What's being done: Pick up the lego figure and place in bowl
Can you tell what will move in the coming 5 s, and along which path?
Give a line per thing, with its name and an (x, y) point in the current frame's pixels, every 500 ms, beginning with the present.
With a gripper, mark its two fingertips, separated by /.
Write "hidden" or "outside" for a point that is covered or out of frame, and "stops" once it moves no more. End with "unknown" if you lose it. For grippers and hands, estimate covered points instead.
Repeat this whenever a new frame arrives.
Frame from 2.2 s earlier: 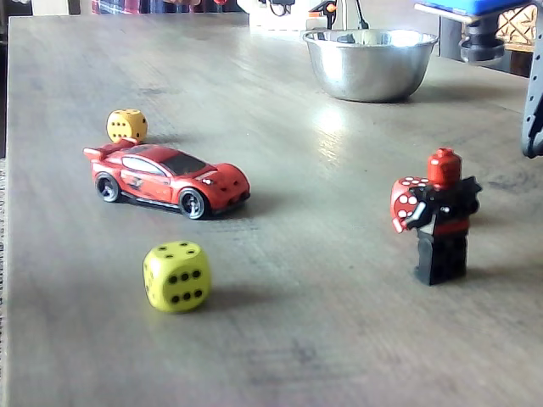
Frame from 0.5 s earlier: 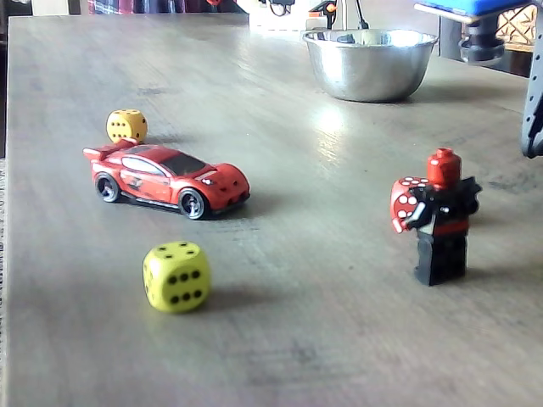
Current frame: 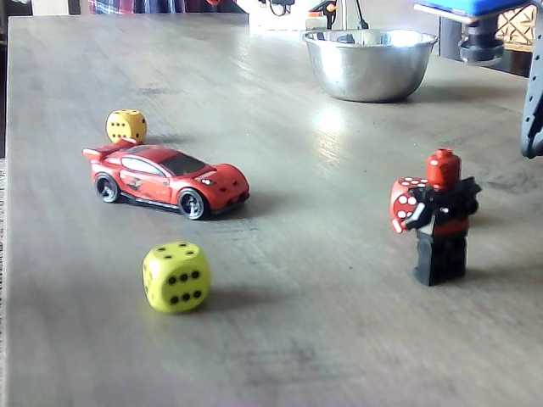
black robot gripper: (527, 155)/(533, 156) (473, 101)/(479, 103) (430, 10)/(435, 12) outside outside outside (353, 16)/(359, 19) outside (383, 19)/(390, 22) (382, 19)/(388, 22) (388, 43)/(417, 52)

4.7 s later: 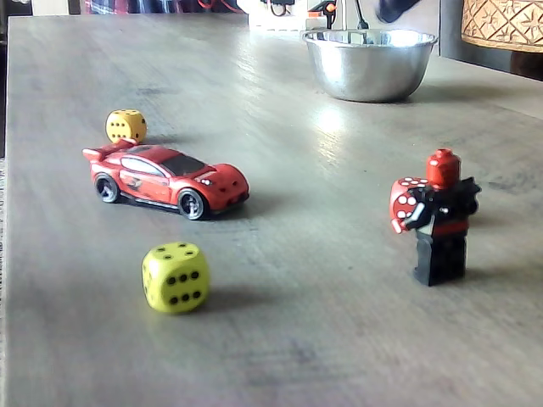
black robot gripper: (381, 19)/(388, 22) (393, 58)/(436, 72) (406, 93)/(487, 116) (403, 110)/(478, 140) (400, 140)/(472, 180) (378, 161)/(448, 209) (390, 181)/(470, 233) (401, 200)/(486, 254) (406, 217)/(490, 273) (407, 223)/(491, 281) (407, 223)/(491, 281)

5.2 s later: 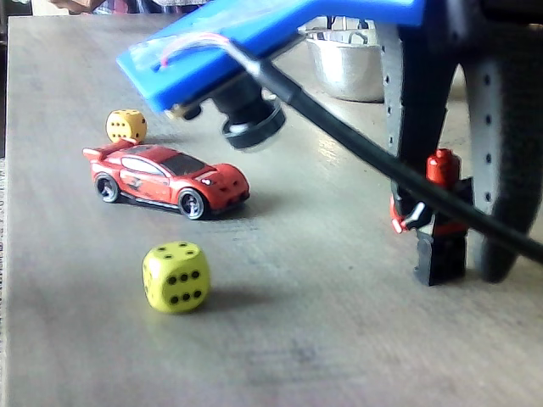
black and red lego figure: (441, 218) (435, 215) (434, 215) (433, 214) (431, 211) (421, 183) (413, 160) hidden hidden hidden hidden
black robot gripper: (407, 223)/(491, 281) (408, 226)/(452, 260) (408, 226)/(445, 256) (410, 237)/(445, 269) (411, 235)/(444, 265) (403, 207)/(431, 233) (396, 184)/(421, 208) outside outside outside outside

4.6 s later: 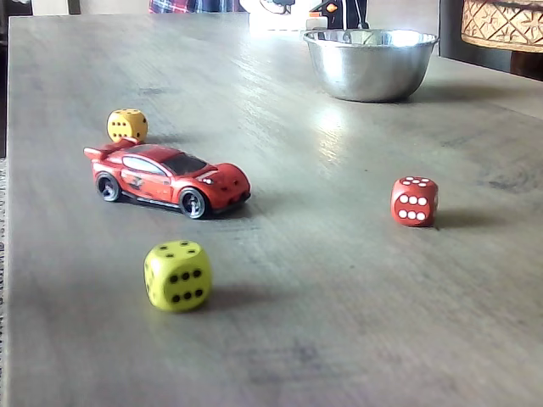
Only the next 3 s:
black robot gripper: outside outside (363, 14)/(353, 13) (367, 19)/(347, 20) (372, 26)/(340, 29) (372, 27)/(347, 31) (372, 27)/(362, 29)

